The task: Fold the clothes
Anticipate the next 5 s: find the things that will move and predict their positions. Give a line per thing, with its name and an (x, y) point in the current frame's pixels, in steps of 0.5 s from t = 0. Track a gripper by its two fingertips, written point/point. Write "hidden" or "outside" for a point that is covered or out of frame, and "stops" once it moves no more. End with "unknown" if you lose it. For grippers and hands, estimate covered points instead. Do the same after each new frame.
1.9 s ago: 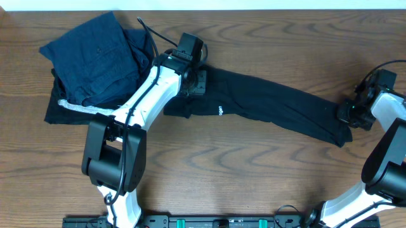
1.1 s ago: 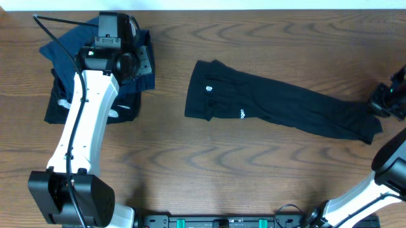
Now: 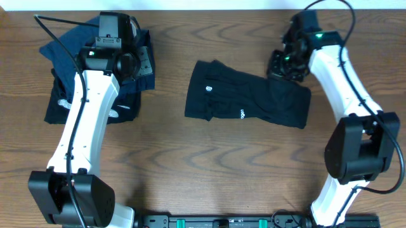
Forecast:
robot's left gripper: (132, 65)/(149, 62) (132, 66)/(149, 63) (133, 68)/(150, 65) (134, 72)/(151, 68) (134, 72)/(151, 68) (134, 72)/(151, 69) (127, 73)/(158, 67) stops
robot's right gripper: (271, 75)/(271, 75) (248, 75)/(257, 76) (292, 84)/(292, 84) (282, 100)/(282, 100) (257, 102)/(257, 102) (247, 103)/(254, 104) (311, 85)/(327, 93) (307, 99)/(323, 108) (305, 101)/(317, 109) (304, 105)/(313, 111) (303, 106)/(307, 109)

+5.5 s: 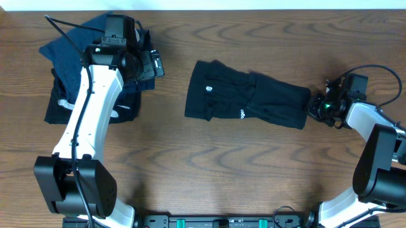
black pants with white logo: (247, 96) (254, 98) (261, 97) (263, 97) (249, 102) (241, 103) (237, 103) stops
robot's left gripper: (127, 73)/(158, 67) (127, 73)/(158, 67) (127, 73)/(158, 67) (127, 73)/(158, 67) (127, 73)/(158, 67) (127, 73)/(158, 67) (127, 73)/(158, 67) (127, 72)/(158, 66) (165, 55)/(192, 51) (233, 70)/(234, 70) (241, 87)/(241, 87)
robot's right gripper: (305, 109)/(305, 109) (336, 95)/(336, 95) (335, 76)/(335, 76) (279, 68)/(279, 68) (241, 87)/(241, 87) (218, 103)/(222, 101) (217, 98)/(230, 95) (263, 75)/(293, 70) (270, 74)/(301, 69) stops

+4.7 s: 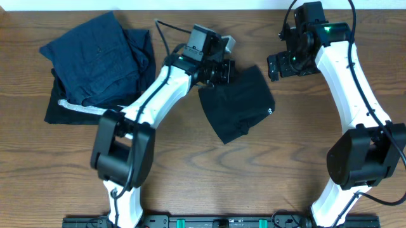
black pants with white logo: (237, 103) (237, 103) (237, 104) (237, 104) (237, 104) (237, 104) (237, 104) (237, 104) (237, 104) (238, 104) (223, 94)
robot's left gripper: (241, 76)/(242, 76) (237, 88)/(237, 88) (233, 94)/(233, 94) (247, 93)/(248, 93) (249, 117)/(250, 117) (247, 126)/(248, 126) (230, 97)/(252, 102) (209, 81)/(232, 95) (206, 88)/(228, 101) (218, 95)/(223, 98) (208, 86)/(209, 87)

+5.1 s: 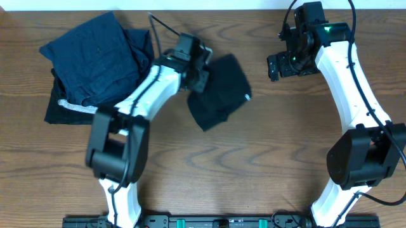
black pants with white logo: (219, 91) (187, 62) (146, 47) (105, 37) (95, 46) (91, 50) stops
robot's left gripper: (202, 80)/(203, 81) (180, 52)/(182, 52) (140, 20)/(142, 21) (90, 22)/(92, 22) (72, 50)/(74, 49) (43, 63)/(70, 51) (51, 46)/(52, 46) (65, 56)/(66, 56) (59, 36)/(63, 34) (56, 40)/(86, 27) (56, 40)/(86, 27)

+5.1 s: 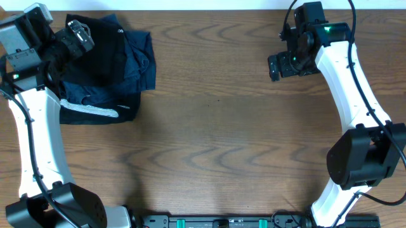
robot's left gripper: (56, 40)/(86, 27) (56, 40)/(87, 27) (56, 41)/(87, 27) (56, 41)/(87, 27) (56, 41)/(87, 27) (56, 41)/(87, 27) (56, 41)/(87, 27) (56, 41)/(87, 27) (56, 41)/(87, 27) (56, 41)/(87, 27) (59, 51)/(93, 38)
robot's right gripper: (271, 74)/(302, 69) (278, 12)/(319, 1) (321, 67)/(378, 47) (302, 104)/(347, 90) (294, 119)/(335, 108) (288, 127)/(325, 119) (292, 130)/(327, 124) stops

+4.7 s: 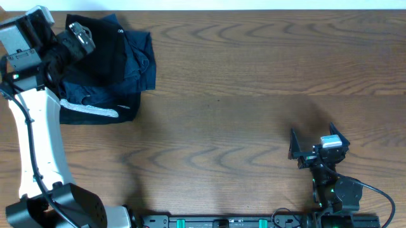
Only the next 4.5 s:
robot's left gripper: (58, 44)/(88, 31) (56, 51)/(97, 42) (86, 96)/(127, 95) (108, 116)/(141, 115) (109, 129)/(140, 127) (104, 133)/(136, 128) (107, 130)/(142, 130) stops

